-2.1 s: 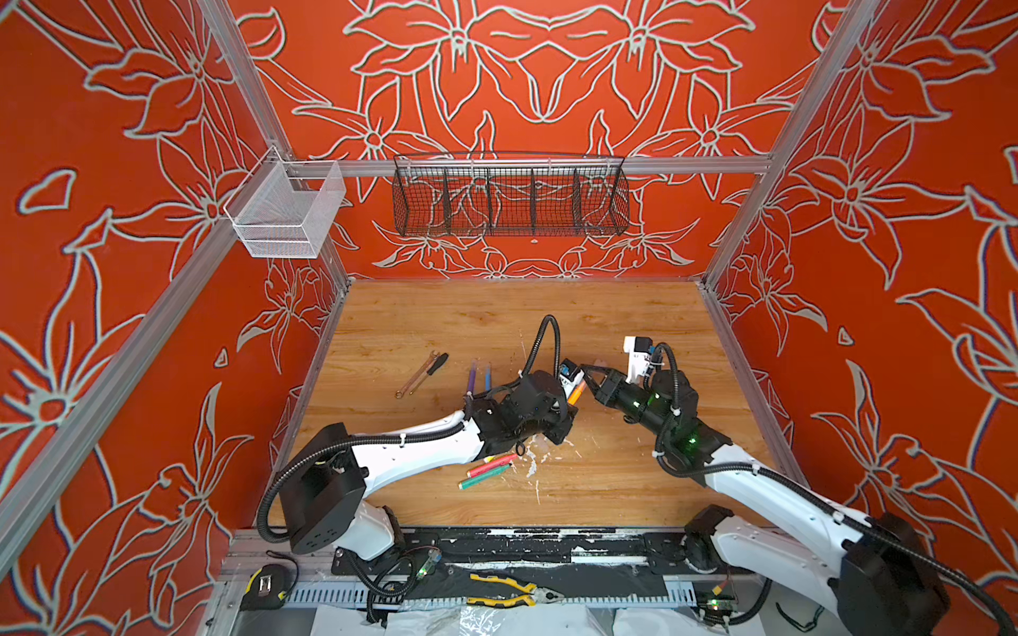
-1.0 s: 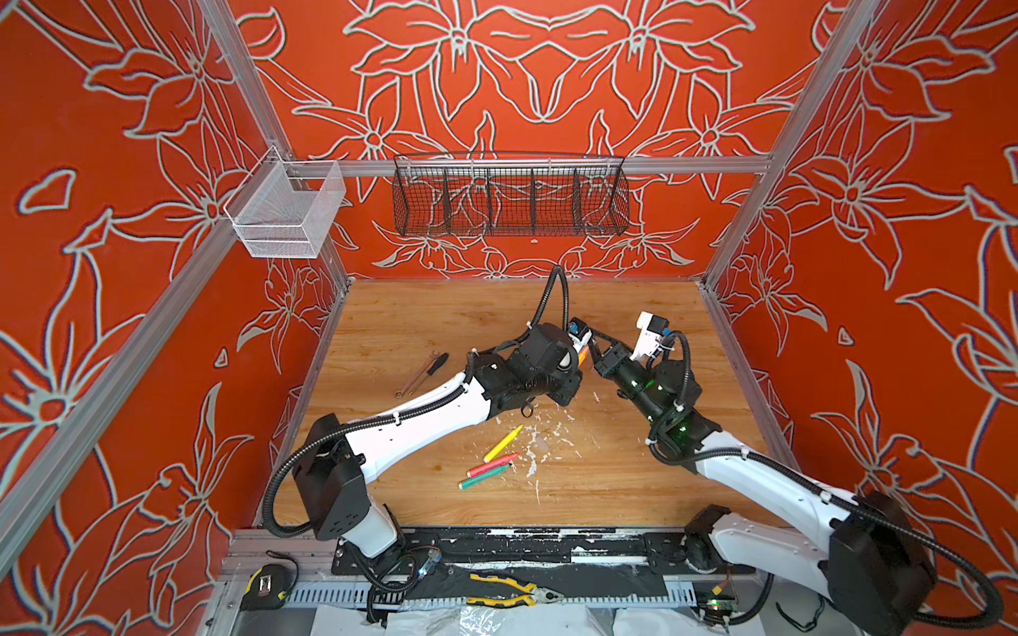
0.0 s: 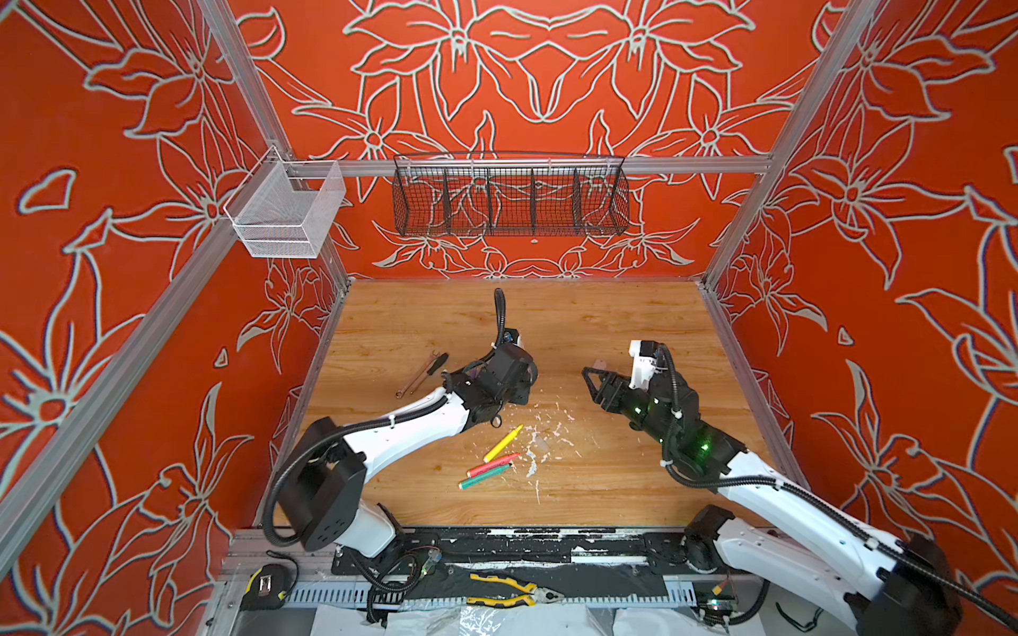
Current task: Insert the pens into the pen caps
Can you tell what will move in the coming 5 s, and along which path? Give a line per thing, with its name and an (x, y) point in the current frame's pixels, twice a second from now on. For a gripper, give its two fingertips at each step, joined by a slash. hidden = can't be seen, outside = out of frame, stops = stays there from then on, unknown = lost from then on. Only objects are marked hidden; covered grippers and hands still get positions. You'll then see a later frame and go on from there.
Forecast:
robot's left gripper: (513, 375)/(518, 375) (509, 389)/(513, 389) (503, 399)/(508, 399) (496, 385)/(512, 386) (495, 406)/(516, 411) (487, 440)/(508, 448) (487, 440)/(505, 447) (494, 443)/(501, 446) (490, 432)/(494, 433) (510, 381)/(513, 381) (512, 380)/(515, 381)
robot's right gripper: (585, 370)/(600, 374) (589, 385)/(611, 391) (589, 383)/(611, 389) (594, 381)/(618, 386) (605, 375)/(630, 381) (612, 373)/(638, 380) (609, 376)/(634, 382) (608, 376)/(634, 383) (608, 376)/(633, 383) (611, 376)/(635, 383) (579, 379)/(595, 381)

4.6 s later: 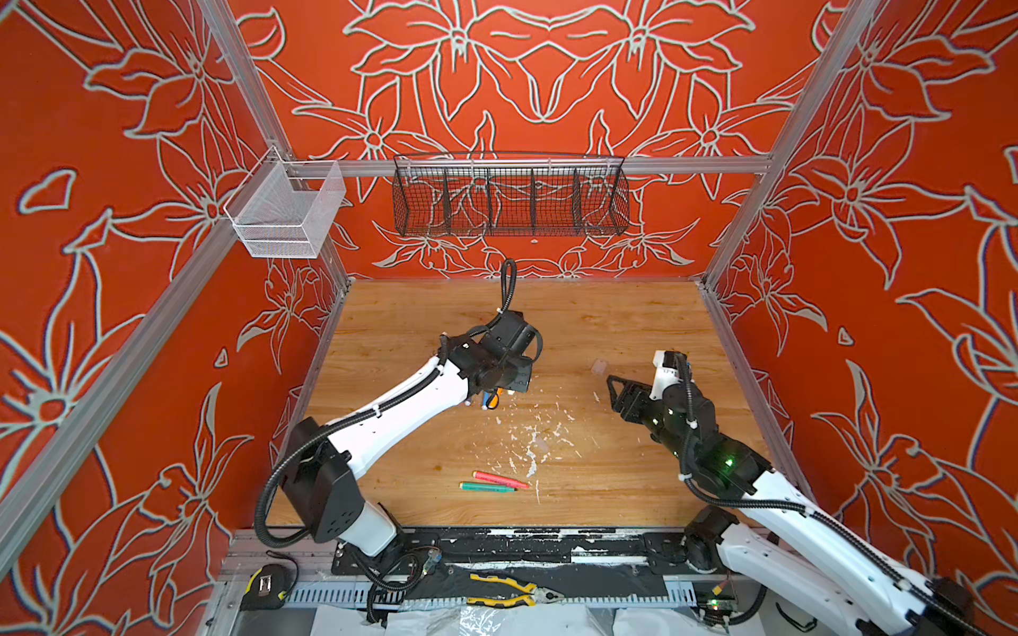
yellow pen: hidden hidden (541, 364) (546, 366) (548, 366) (548, 366) (547, 366) (514, 358) (479, 350) (469, 350) (467, 348)
robot's left gripper: (514, 371)/(517, 372) (516, 379)/(519, 380) (533, 380)/(536, 382) (539, 384)/(542, 386) (539, 384)/(544, 387) (535, 379)/(548, 388) (539, 384)/(543, 387) (513, 372)/(517, 373) (472, 367)/(477, 367) stops
robot's right gripper: (609, 377)/(632, 383) (565, 382)/(581, 383) (532, 371)/(545, 373) (533, 368)/(540, 370) (535, 368)/(539, 368) (532, 365)/(535, 365) (532, 367)/(534, 368) (542, 371)/(558, 375) (550, 405)/(570, 400) (536, 436)/(553, 429) (543, 452)/(560, 443)

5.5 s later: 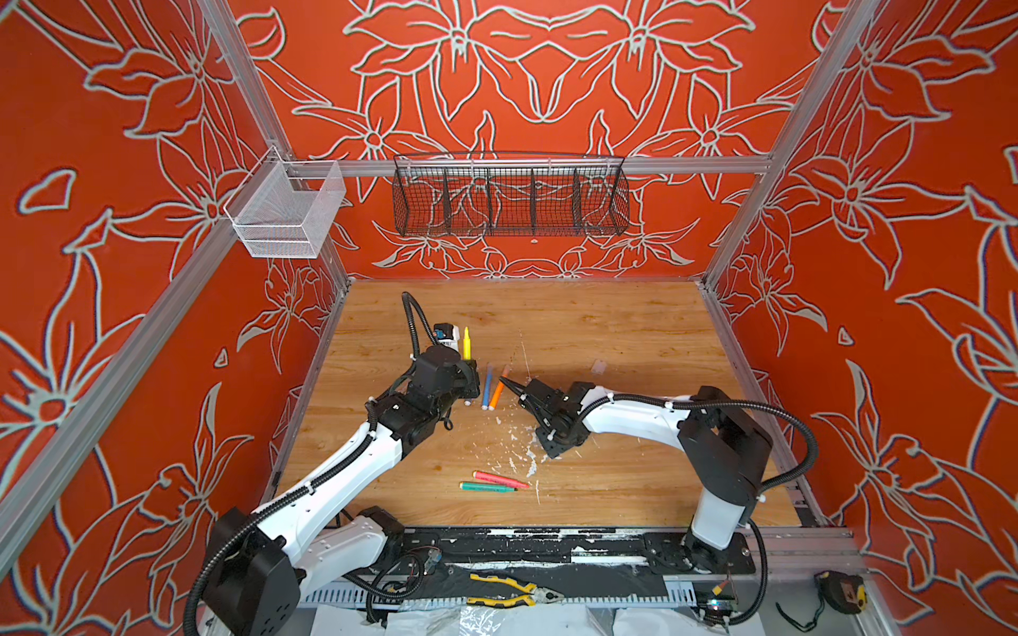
yellow pen: (466, 348) (466, 347) (466, 347) (466, 347) (467, 348) (468, 348) (469, 349) (480, 352) (515, 363) (533, 372) (533, 372)
clear pen cap: hidden hidden hidden hidden hidden hidden hidden hidden hidden (577, 344) (549, 342)
robot's left gripper: (468, 363)/(473, 363) (468, 362)/(472, 362) (468, 362)/(472, 362) (468, 362)/(472, 362) (469, 363)/(473, 363) (469, 363)/(473, 363) (469, 363)/(473, 363) (480, 366)/(484, 366) (519, 382)/(523, 383) (532, 389)/(535, 391) (532, 389)/(535, 391)
robot's right gripper: (551, 446)/(568, 436) (546, 436)/(563, 428) (548, 423)/(566, 417) (535, 435)/(553, 428) (535, 437)/(548, 432) (538, 438)/(547, 434) (540, 438)/(545, 435) (558, 400)/(564, 399) (599, 354)/(604, 356) (578, 335)/(582, 337) (550, 334)/(553, 336)

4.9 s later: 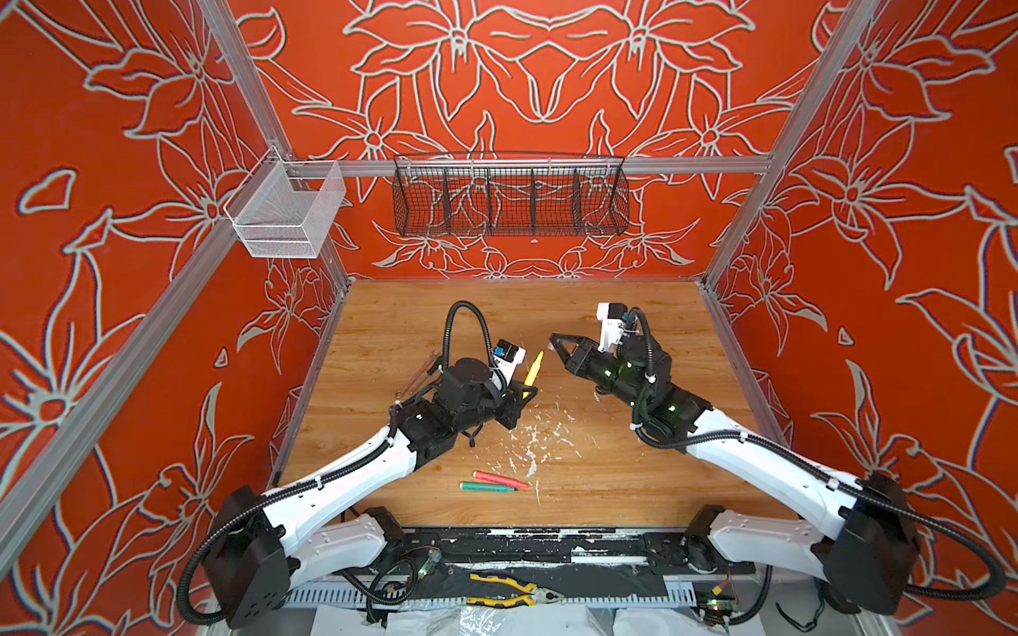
yellow pen: (533, 372) (531, 372) (531, 370) (533, 375) (532, 370) (531, 369) (531, 369) (533, 370) (544, 364) (547, 361) (528, 329)
clear pen cap: (550, 342) (544, 343) (541, 345) (541, 356) (539, 351) (539, 348) (539, 348) (540, 349) (554, 345) (558, 340) (534, 310)
robot's left gripper: (531, 389)/(535, 391) (531, 388)/(534, 390) (530, 387)/(533, 389) (530, 389)/(533, 391) (529, 385)/(533, 388) (530, 385)/(533, 387) (530, 385)/(534, 387) (530, 385)/(534, 388) (540, 377)/(544, 379) (545, 372)/(548, 375) (510, 358)/(514, 359)
robot's right gripper: (552, 336)/(556, 338) (546, 336)/(549, 338) (540, 340)/(543, 342) (538, 354)/(541, 355) (534, 364)/(546, 367) (541, 340)/(555, 346) (531, 338)/(543, 343) (531, 343)/(535, 344) (544, 339)/(548, 340) (552, 336)/(555, 338) (567, 362)/(586, 367)

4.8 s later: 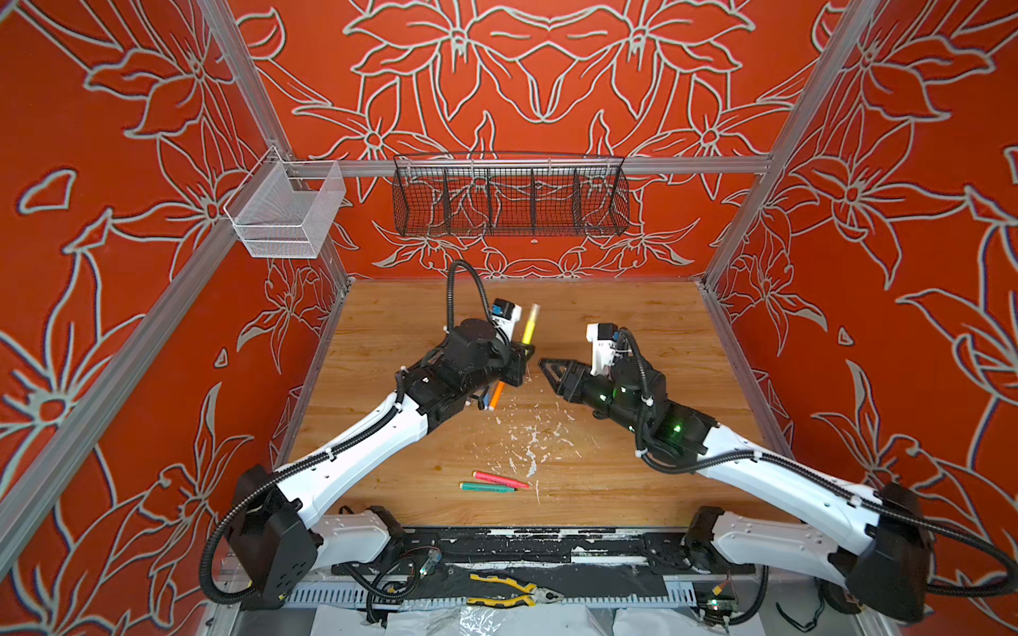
yellow pen: (528, 329) hidden hidden hidden (520, 394) stops
clear pen cap: (534, 310) hidden hidden hidden hidden (523, 377) stops
robot's left gripper: (530, 349)/(534, 350) (506, 381)/(511, 381) (517, 390)/(521, 390) (518, 398)/(521, 399) (510, 398)/(526, 400) (493, 381)/(514, 384) (475, 386)/(501, 392) (486, 454)/(509, 467) (486, 469)/(504, 483) (489, 460)/(506, 473) (484, 461)/(501, 472)
robot's right gripper: (542, 359)/(554, 362) (605, 389)/(630, 390) (607, 403)/(636, 403) (606, 403)/(635, 404) (631, 343)/(664, 345) (594, 346)/(627, 344) (575, 351)/(607, 349) stops

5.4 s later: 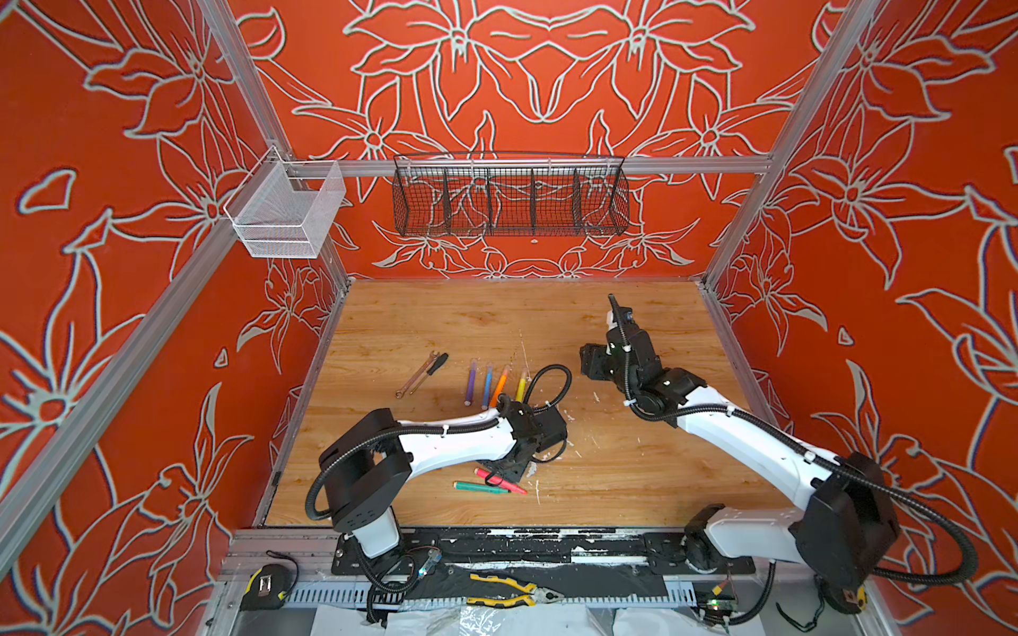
pink pen: (501, 482) (501, 482) (501, 482) (501, 482) (501, 483) (501, 483) hidden hidden (499, 467) (496, 455) (495, 450)
robot's left gripper: (486, 456)/(504, 467) (487, 467)/(505, 480) (487, 469)/(507, 484) (487, 465)/(509, 482) (490, 461)/(511, 478) (489, 463)/(511, 482) (484, 481)/(506, 504) (489, 470)/(512, 493) (483, 458)/(503, 473) (484, 456)/(497, 463) (487, 456)/(492, 458)

